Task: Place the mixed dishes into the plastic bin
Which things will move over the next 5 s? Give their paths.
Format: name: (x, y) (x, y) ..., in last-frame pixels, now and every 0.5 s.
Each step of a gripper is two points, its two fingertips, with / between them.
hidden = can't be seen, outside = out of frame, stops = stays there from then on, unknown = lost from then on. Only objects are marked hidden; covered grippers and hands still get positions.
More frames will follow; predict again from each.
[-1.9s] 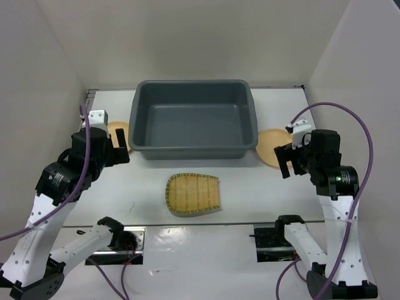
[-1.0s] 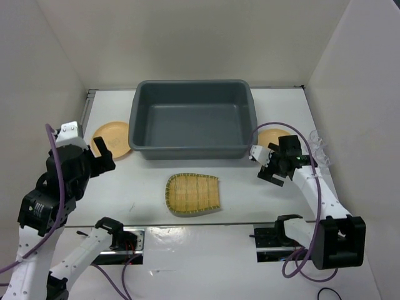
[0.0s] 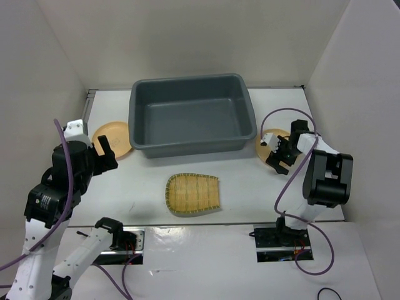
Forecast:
round orange plate: (275, 148) (289, 141) (289, 131) (259, 89) (214, 103) (214, 117) (213, 121) stops
robot's left gripper: (86, 158)/(113, 152) (85, 159)/(112, 152) (81, 161)/(108, 154) (77, 164)/(104, 156) (82, 162)/(109, 155) (91, 157)/(117, 152) (99, 142)/(119, 134) (95, 149)/(107, 135) (94, 157)/(104, 142) (90, 151)/(101, 135) (86, 164)/(97, 147)
robot's right gripper: (278, 172)/(286, 156) (282, 159)/(282, 158) (283, 146)/(283, 146) (251, 97)/(251, 97) (209, 117)/(209, 117) (208, 136)/(213, 122) (248, 129)/(265, 117) (268, 150)/(288, 143) (277, 154)/(299, 147) (279, 158)/(303, 148) (279, 160)/(302, 151)

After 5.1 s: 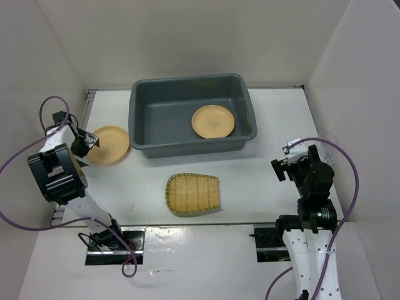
round orange plate: (107, 144) (107, 144) (94, 118) (129, 62) (184, 74) (209, 103) (211, 114) stops
robot's left gripper: (87, 165)/(97, 148) (95, 165)/(100, 156) (84, 136)/(84, 136) (89, 78)/(89, 78) (165, 83)/(165, 83) (187, 107)/(187, 107) (191, 119)/(191, 119) (187, 122)/(202, 116) (169, 92)/(188, 87) (137, 142)/(158, 134) (157, 193)/(174, 188)
robot's right gripper: (280, 161)/(303, 151) (280, 161)/(304, 152) (276, 162)/(299, 152) (274, 162)/(297, 152) (275, 162)/(298, 152) (275, 162)/(298, 152) (275, 161)/(298, 152) (275, 161)/(298, 152) (275, 162)/(297, 152) (270, 163)/(292, 151) (266, 164)/(287, 151)

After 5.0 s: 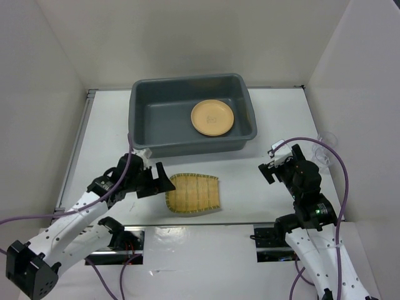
woven bamboo tray: (193, 194) (193, 194) (201, 195) (209, 201) (230, 128) (218, 100) (214, 107) (212, 114) (209, 115) stops
robot's left gripper: (157, 193)/(174, 188) (162, 201)/(180, 198) (177, 198)/(188, 197) (188, 203)/(188, 203) (211, 121)/(211, 121) (195, 95)/(195, 95) (197, 110)/(197, 110) (192, 120)/(203, 110) (143, 72)/(164, 64) (131, 98)/(155, 93) (117, 114)/(142, 109)
robot's right gripper: (266, 164)/(287, 151) (266, 163)/(288, 151) (267, 163)/(288, 151) (267, 163)/(289, 151) (268, 163)/(290, 152) (269, 163)/(291, 151) (270, 163)/(293, 152) (270, 163)/(293, 151) (274, 153)/(297, 146) (292, 124)/(313, 122) (298, 131)/(319, 128)

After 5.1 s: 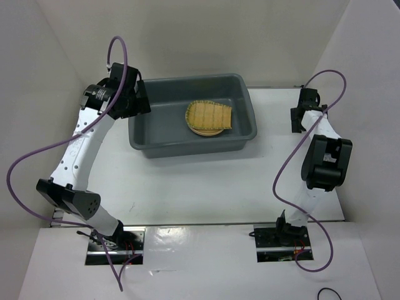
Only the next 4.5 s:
clear plastic cup: hidden hidden hidden (207, 43) hidden (167, 117) stops
robot's left gripper: (119, 115)/(144, 110) (119, 119)/(143, 113) (114, 124)/(138, 116) (115, 135)/(138, 125) (114, 150)/(136, 138) (121, 154)/(142, 143) (122, 152)/(143, 141) (126, 150)/(147, 141) stops
robot's right gripper: (303, 131)/(324, 130) (307, 139)/(324, 138) (303, 95)/(304, 95) (184, 70)/(185, 69) (154, 132)/(154, 131) (157, 126)/(163, 110) (232, 55)/(255, 45) (310, 117)/(334, 117) (299, 156)/(322, 154) (311, 163)/(325, 163)

